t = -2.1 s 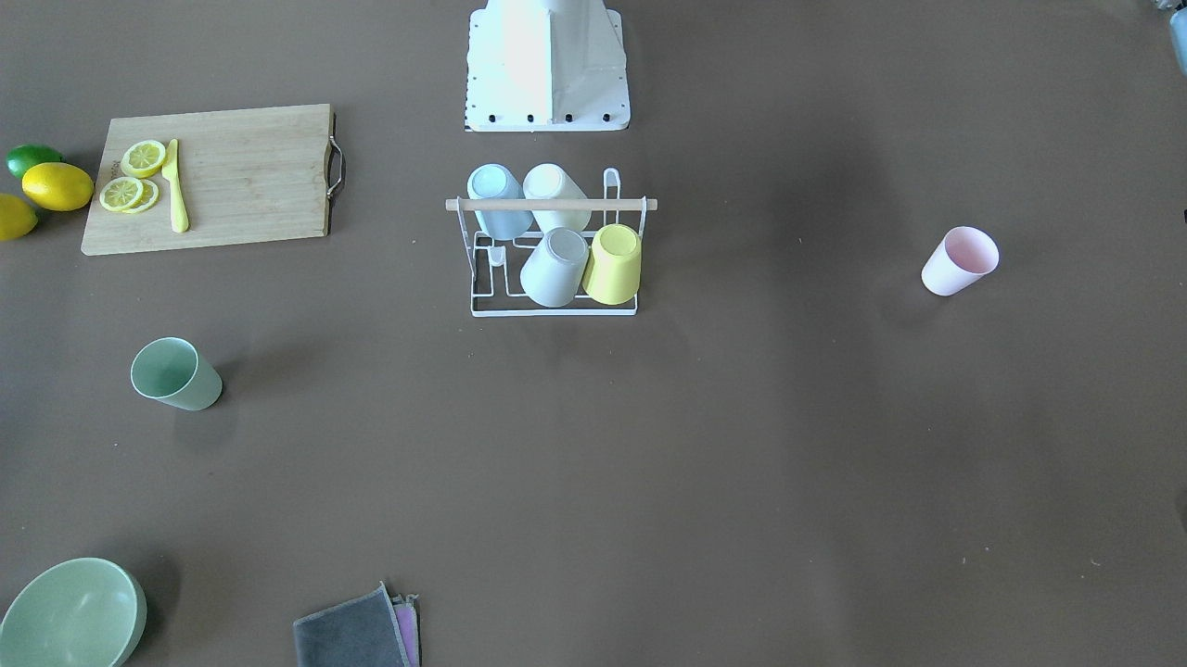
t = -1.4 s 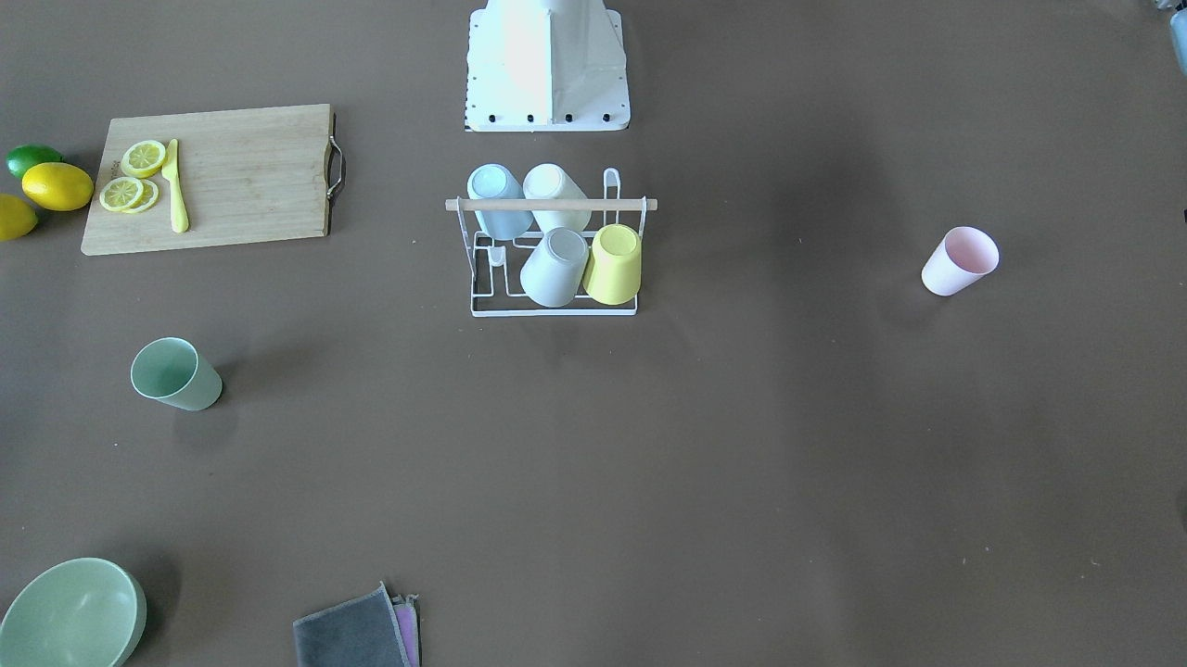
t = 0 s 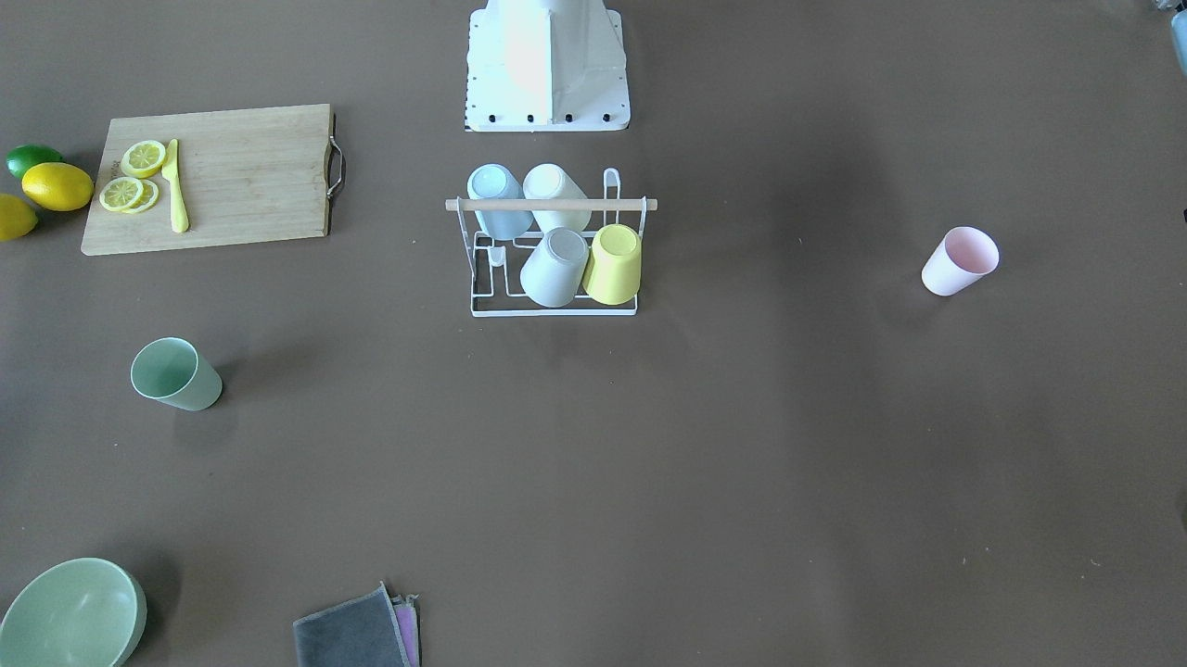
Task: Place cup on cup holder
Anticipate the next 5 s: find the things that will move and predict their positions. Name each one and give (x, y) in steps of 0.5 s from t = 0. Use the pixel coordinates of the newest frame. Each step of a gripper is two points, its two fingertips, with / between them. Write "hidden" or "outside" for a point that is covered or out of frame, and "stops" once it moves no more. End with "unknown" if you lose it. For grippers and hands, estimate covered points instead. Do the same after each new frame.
robot's left gripper: outside outside outside outside outside outside/(1185, 227) outside/(1136, 252) outside/(1118, 262) (1147, 285)/(1067, 276) (1071, 293)/(999, 283) (1032, 292)/(965, 282)
robot's right gripper: outside outside (80, 303)/outside (166, 312)/(81, 346) (216, 334)/(143, 380) (231, 362)/(180, 423) (230, 362)/(197, 428) (210, 365)/(186, 433) (197, 368)/(177, 436) (205, 366)/(185, 434) (213, 359)/(191, 426)

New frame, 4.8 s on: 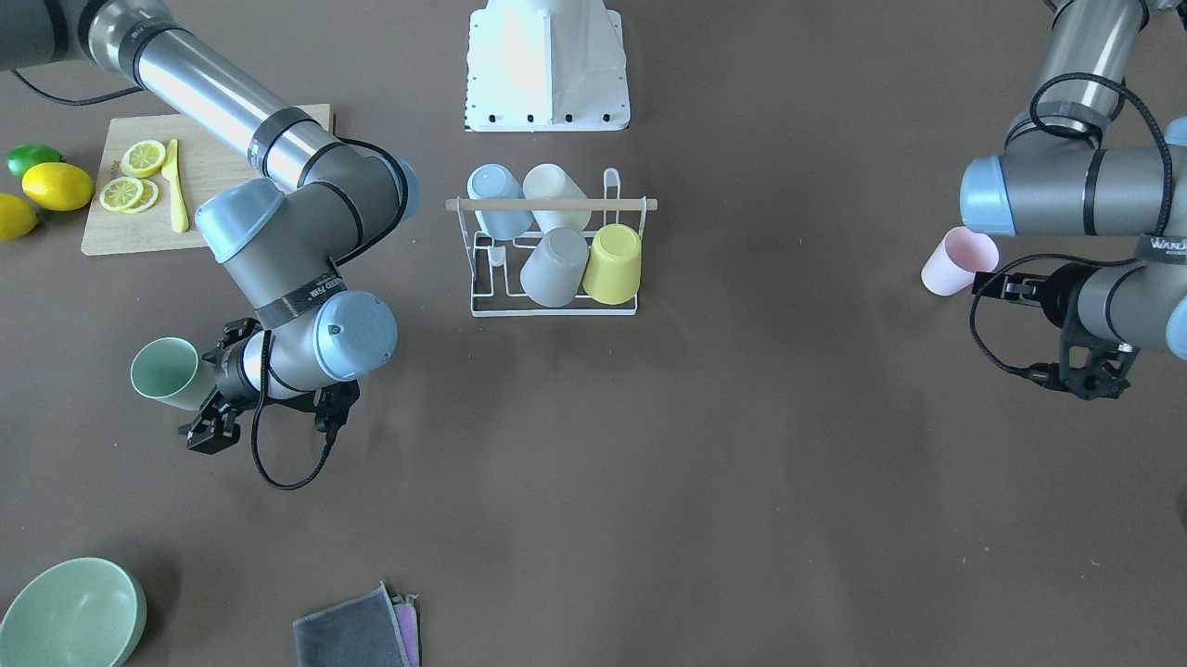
mint green cup: (174, 374) (174, 374) (174, 374) (174, 374) (173, 373) (168, 369) (165, 368) (162, 366) (154, 364) (128, 365) (76, 375)
pink cup: (959, 261) (959, 261) (959, 261) (959, 261) hidden hidden hidden hidden hidden (967, 254) (988, 250)
robot's left gripper: (1050, 292)/(981, 282) (1006, 292)/(941, 281) (981, 292)/(920, 280) (975, 294)/(915, 281) (978, 291)/(919, 278) (977, 289)/(918, 278) (977, 283)/(918, 273) (975, 278)/(917, 267) (970, 275)/(918, 266) (970, 265)/(927, 258) (988, 261)/(946, 247)
robot's right gripper: (210, 362)/(189, 430) (214, 355)/(191, 422) (200, 349)/(177, 415) (198, 345)/(176, 409) (196, 342)/(174, 406) (191, 341)/(171, 405) (187, 339)/(166, 402) (183, 339)/(162, 402) (174, 343)/(154, 406) (155, 356)/(141, 402) (97, 374)/(83, 425)

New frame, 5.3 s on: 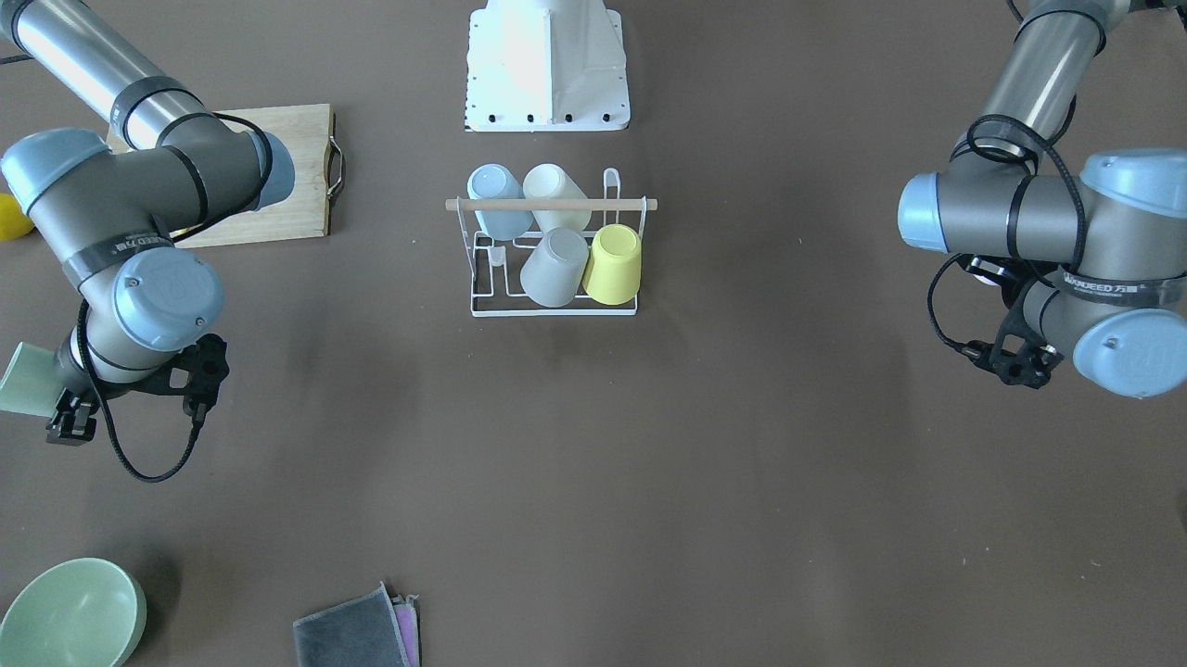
mint green cup: (41, 382) (41, 372) (119, 341) (204, 309) (289, 278) (372, 247) (455, 217) (503, 207) (505, 224) (506, 237) (504, 235)
pink cup: (1002, 246) (1012, 257) (979, 279) (941, 302) (889, 304) (820, 280) (751, 256) (697, 216) (661, 153) (633, 110) (626, 128)
robot's left gripper: (1017, 267)/(971, 250) (1030, 274)/(981, 254) (1007, 273)/(957, 249) (966, 315)/(916, 291) (914, 342)/(862, 313) (863, 319)/(808, 284) (780, 317)/(722, 277) (689, 255)/(634, 212) (630, 159)/(582, 117) (646, 131)/(604, 91) (646, 152)/(605, 114)
robot's right gripper: (74, 372)/(60, 425) (87, 364)/(67, 417) (151, 357)/(118, 411) (253, 315)/(220, 370) (363, 250)/(327, 307) (469, 209)/(434, 265) (537, 195)/(504, 242) (557, 209)/(523, 253) (553, 231)/(519, 273) (547, 242)/(514, 283) (546, 242)/(513, 283)

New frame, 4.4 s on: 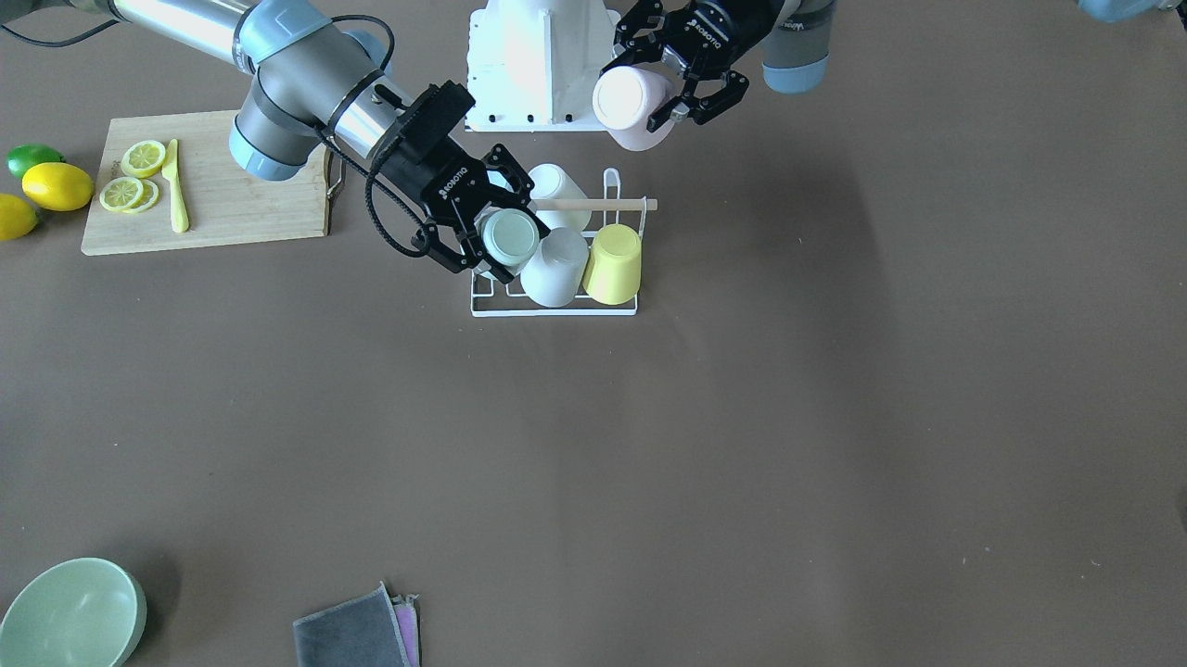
mint green cup: (506, 237) (504, 235) (502, 235) (499, 252) (497, 267) stops
pink cup: (634, 106) (628, 124) (621, 141) (617, 140) (614, 140) (612, 144) (611, 149) (611, 159) (611, 172) (612, 185) (612, 189)
robot's left gripper: (645, 127)/(601, 87) (648, 147)/(606, 109) (630, 162)/(590, 126) (620, 158)/(582, 121) (622, 161)/(584, 125) (617, 165)/(580, 129) (617, 172)/(580, 136) (619, 180)/(583, 145) (624, 178)/(583, 140) (637, 172)/(584, 124) (640, 182)/(579, 138)
robot's right gripper: (548, 241)/(515, 282) (545, 243)/(512, 284) (544, 237)/(512, 278) (539, 231)/(507, 273) (542, 216)/(498, 273) (543, 216)/(499, 273) (551, 204)/(504, 262) (531, 184)/(477, 240) (479, 222)/(413, 270) (342, 284)/(261, 323) (188, 312)/(97, 338)

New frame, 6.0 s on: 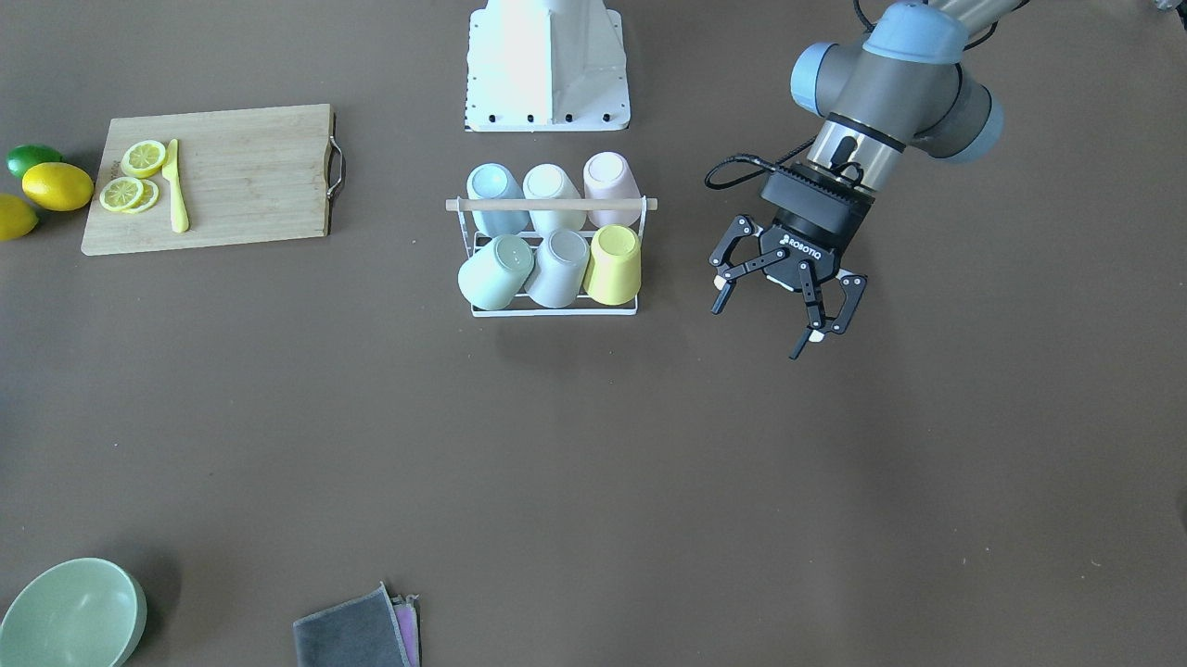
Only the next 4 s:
robot's left gripper: (786, 358)/(715, 316) (826, 367)/(755, 333) (924, 367)/(844, 340) (968, 353)/(888, 328) (1035, 345)/(954, 323) (1103, 318)/(1027, 303) (1181, 293)/(1110, 292) outside outside

